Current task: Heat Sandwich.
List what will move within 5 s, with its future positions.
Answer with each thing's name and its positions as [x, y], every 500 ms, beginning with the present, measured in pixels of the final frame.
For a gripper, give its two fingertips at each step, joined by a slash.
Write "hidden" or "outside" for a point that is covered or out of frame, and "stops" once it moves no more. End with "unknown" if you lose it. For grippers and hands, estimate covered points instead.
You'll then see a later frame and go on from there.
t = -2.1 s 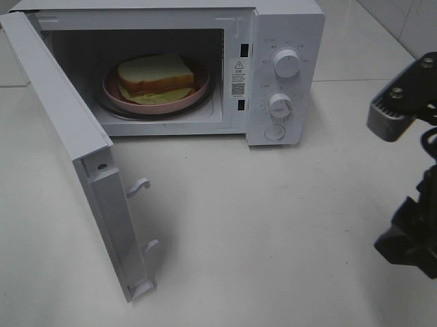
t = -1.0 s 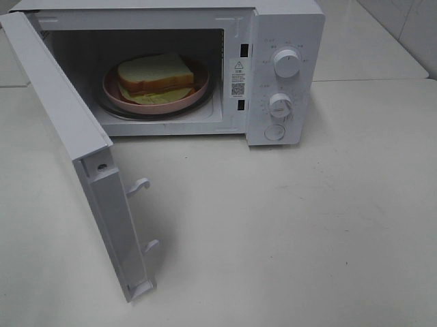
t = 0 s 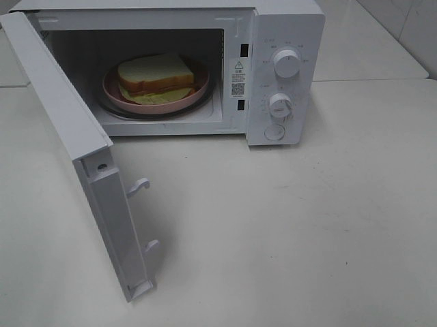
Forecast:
white microwave door: [74, 138] [74, 138] [74, 138] [74, 138] [74, 138] [74, 138] [74, 138] [74, 138] [74, 138] [93, 130] [125, 111]
left gripper: outside outside outside outside outside outside outside outside outside [49, 114]/[53, 117] [89, 102]/[94, 104]

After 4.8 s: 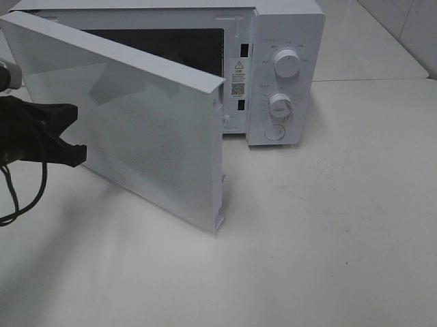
white microwave door: [122, 117] [130, 103] [138, 88] [140, 84] stops
left gripper: [72, 109]/[76, 112] [115, 91]/[119, 93] [157, 73]/[162, 75] [198, 71]/[203, 73] [218, 69]/[223, 71] [195, 86]/[201, 88] [160, 112]/[166, 115] [120, 148]/[127, 150] outside outside outside

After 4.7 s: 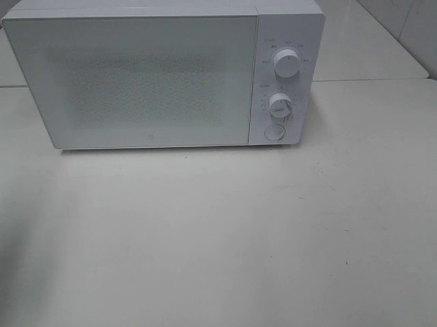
right gripper: outside outside outside outside outside outside outside outside outside [417, 86]/[420, 80] [372, 87]/[376, 81]

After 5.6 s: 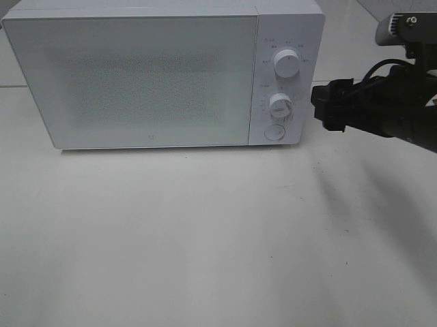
right gripper: [313, 96]/[321, 91] [292, 101]/[310, 98] [272, 105]/[298, 104] [258, 106]/[299, 106] [254, 106]/[302, 106] [264, 106]/[294, 106] [268, 106]/[291, 106] [269, 104]/[290, 109] [274, 100]/[286, 113] [279, 95]/[280, 117] [283, 95]/[277, 117]

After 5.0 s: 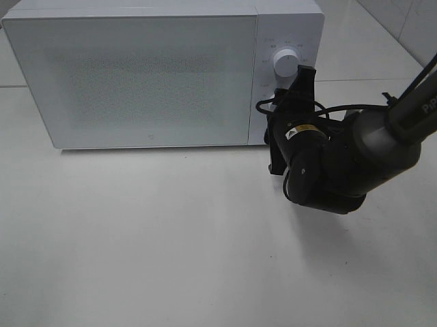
right gripper: [283, 95]/[277, 117] [283, 95]/[277, 117] [277, 87]/[271, 129] [272, 81]/[270, 138] [269, 83]/[277, 149] [257, 103]/[278, 138] [249, 152]/[270, 147] [269, 201]/[290, 176] [340, 218]/[351, 208] outside outside

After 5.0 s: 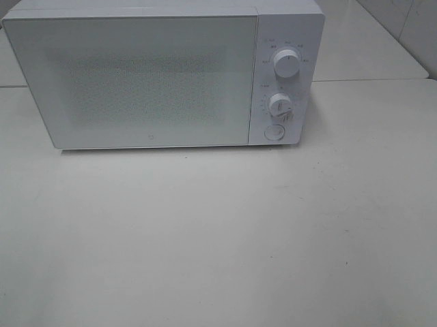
right gripper: outside outside outside outside outside [399, 76]/[402, 69] [356, 70]/[359, 64] [327, 80]/[330, 74] [305, 101]/[310, 96] [283, 121]/[289, 119] [269, 135]/[275, 134]

